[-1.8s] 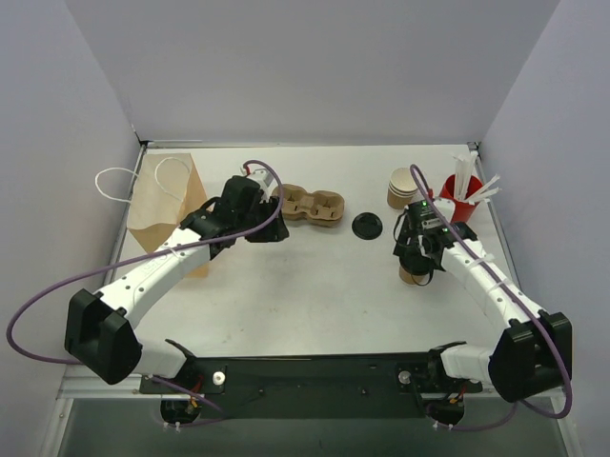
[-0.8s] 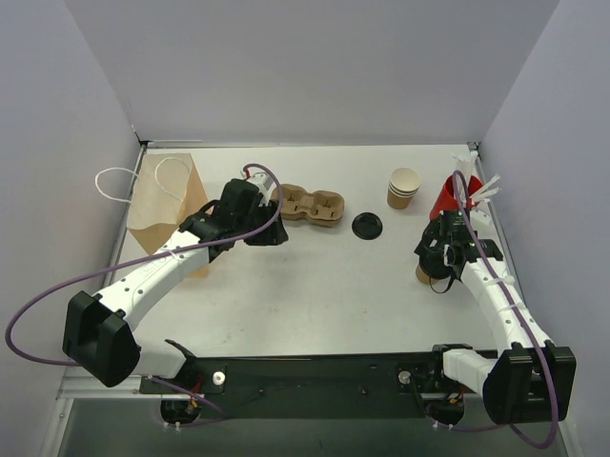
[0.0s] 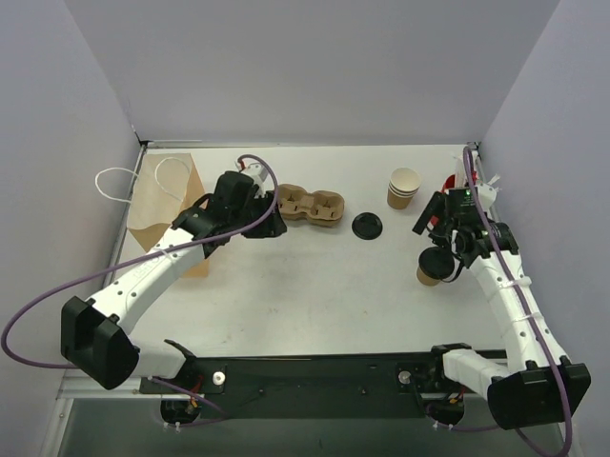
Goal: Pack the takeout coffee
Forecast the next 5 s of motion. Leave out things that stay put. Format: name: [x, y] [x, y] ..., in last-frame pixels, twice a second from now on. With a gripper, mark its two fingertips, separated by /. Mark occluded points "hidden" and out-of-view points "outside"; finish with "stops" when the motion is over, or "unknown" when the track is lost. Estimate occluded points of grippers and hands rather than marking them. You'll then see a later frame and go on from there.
robot's left gripper: [270, 228]/[286, 228] [257, 202]/[276, 201] [267, 198]/[278, 197] [265, 188]/[276, 187] [267, 193]/[278, 193] [268, 194]/[279, 194] [267, 198]/[276, 198] [265, 193]/[277, 194] [266, 193]/[274, 194] [268, 193]/[271, 193] [268, 189]/[270, 189]
robot's right gripper: [420, 228]/[451, 244] [346, 205]/[369, 208] [340, 210]/[348, 212] [339, 205]/[346, 207] [336, 207]/[341, 208] [337, 206]/[339, 206] stops

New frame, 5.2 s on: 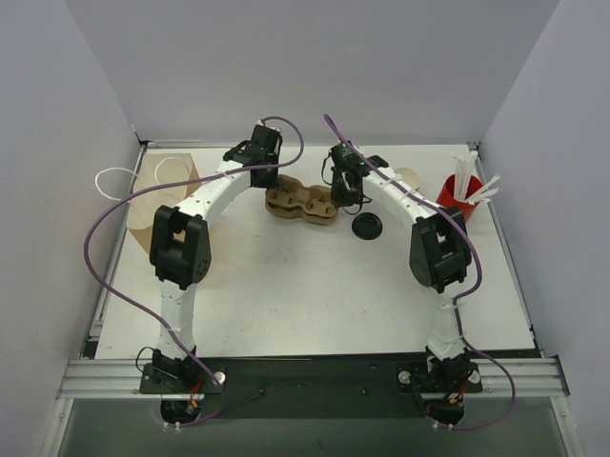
brown cardboard cup carrier: [301, 197] [310, 210] [326, 252] [335, 274] [335, 274] [335, 274] [333, 274] [333, 273] [335, 270] stops
robot's left gripper: [268, 184]/[270, 184] [272, 195]/[274, 195] [289, 262]/[294, 262] [287, 251]/[305, 253] [261, 209]/[280, 209] [256, 208]/[274, 208] [253, 194]/[272, 194] [236, 173]/[257, 172] [152, 151]/[171, 145] [125, 167]/[140, 162] [125, 183]/[141, 179]
robot's right gripper: [335, 204]/[335, 204] [346, 203]/[346, 203] [367, 263]/[369, 263] [362, 251]/[379, 253] [327, 266]/[344, 267] [325, 269]/[342, 271] [322, 274]/[339, 275] [325, 274]/[335, 275] [328, 267]/[338, 266] stops

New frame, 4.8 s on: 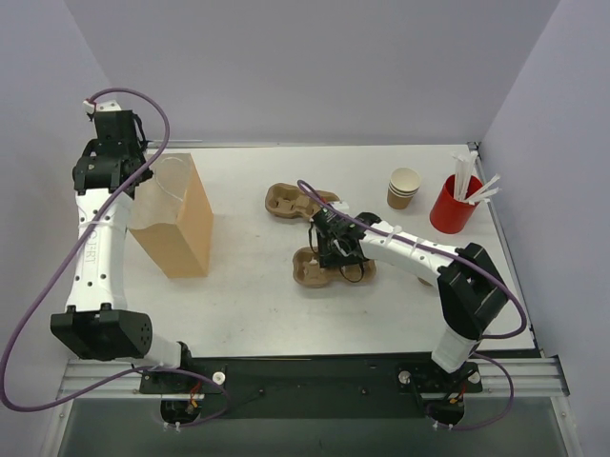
brown cardboard cup carrier: [335, 267] [335, 264] [335, 264] [335, 264] [337, 255] [354, 245] [363, 233] [355, 221] [339, 236] [319, 252] [295, 264]
brown paper bag with white handles: [172, 216] [172, 216] [174, 216] [172, 210] [203, 205] [225, 231] [242, 241] [257, 251] stops
robot's left gripper: [123, 178]/[137, 173] [127, 185]/[142, 181] [127, 193]/[141, 190] [135, 191]/[135, 191] [174, 172]/[174, 172] [210, 187]/[210, 187] [237, 216]/[237, 216] [253, 222]/[253, 222] [260, 225]/[260, 225] [263, 223]/[263, 223] [267, 225]/[267, 225]
robot's right gripper: [327, 265]/[336, 263] [328, 263]/[338, 262] [329, 262]/[338, 261] [328, 262]/[338, 261] [329, 254]/[339, 253] [348, 242]/[358, 241] [361, 229]/[371, 229] [353, 215]/[362, 215] [331, 233]/[340, 230] [312, 249]/[318, 243] [287, 268]/[292, 260]

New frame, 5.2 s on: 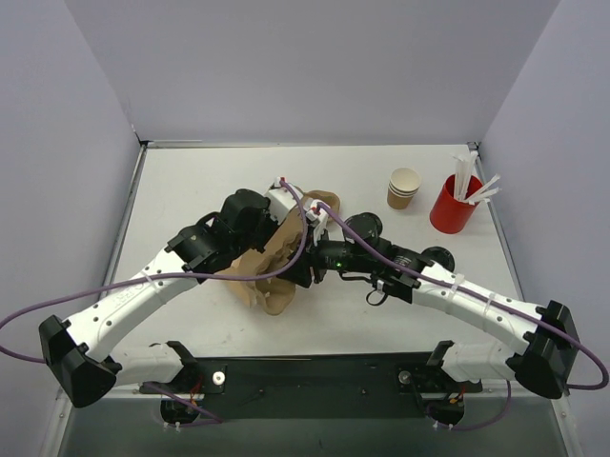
brown cardboard cup carrier: [285, 268] [278, 263] [283, 248] [286, 241] [290, 238] [290, 235] [286, 240] [282, 247] [279, 254] [280, 256] [283, 259]
robot's right gripper: [278, 271]/[283, 263] [269, 266]/[273, 258] [275, 252]/[280, 244] [277, 246]/[282, 240] [286, 247]/[290, 240] [281, 238]/[286, 233] [275, 242]/[280, 236] [271, 251]/[277, 243] [274, 255]/[280, 247] stops

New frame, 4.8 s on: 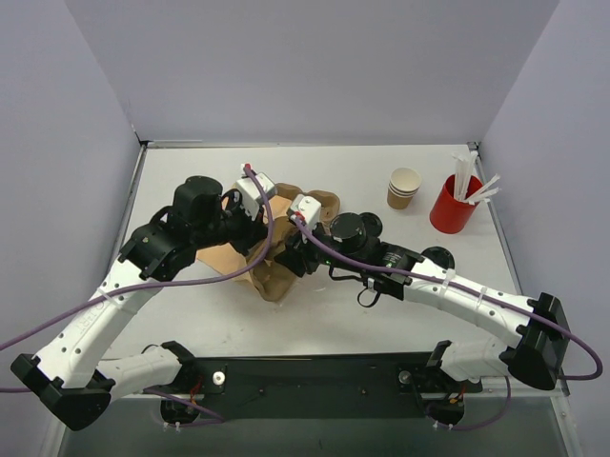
brown cardboard cup carrier: [281, 257] [285, 262] [290, 259] [294, 258] [296, 257] [300, 257] [302, 264] [305, 267] [309, 271] [308, 277] [308, 279]
brown paper bag with white handles: [255, 244] [263, 248] [273, 250] [283, 251] [289, 252] [295, 250] [304, 256] [309, 259] [312, 263] [307, 268] [306, 269]
robot's left gripper: [271, 232]/[271, 232] [279, 236]/[279, 236] [285, 236]/[285, 236] [286, 234]/[286, 234] [286, 236]/[286, 236] [282, 238]/[282, 238] [293, 237]/[293, 237] [299, 236]/[299, 236] [298, 236]/[298, 236] [290, 243]/[290, 243] [288, 243]/[288, 243]
robot's right gripper: [276, 255]/[282, 246] [278, 258]/[284, 249] [280, 257]/[285, 247] [292, 251]/[298, 243] [293, 252]/[298, 243] [297, 249]/[302, 241] [299, 254]/[306, 245] [302, 260]/[308, 252] [307, 263]/[313, 254] [302, 273]/[307, 265] [301, 274]/[306, 266]

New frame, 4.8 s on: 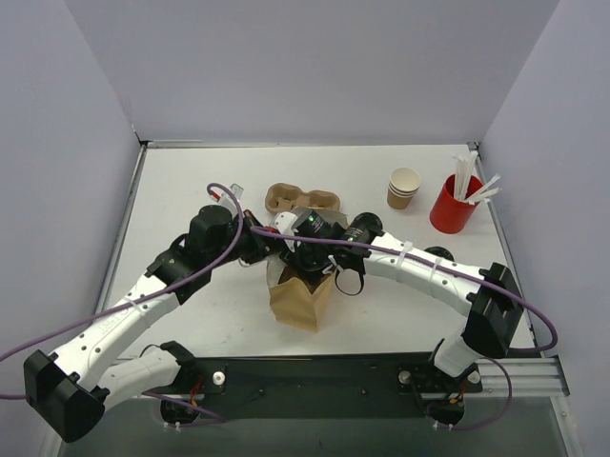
brown cardboard cup carrier: [308, 279] [308, 279] [309, 279] [310, 279] [317, 281] [333, 283] [333, 280] [323, 278] [316, 277] [311, 273] [308, 269]
brown paper bag with white handles: [306, 269] [306, 268] [305, 267] [307, 267] [310, 270] [320, 273] [322, 271] [316, 269] [311, 268] [309, 265] [308, 260]
robot's right gripper: [301, 274]/[306, 266] [300, 275]/[307, 264] [295, 275]/[307, 257] [290, 265]/[303, 245] [289, 258]/[302, 238] [290, 240]/[306, 221] [281, 229]/[298, 213] [279, 221]/[298, 209] [277, 221]/[296, 211] [259, 209]/[276, 199] [255, 204]/[274, 194]

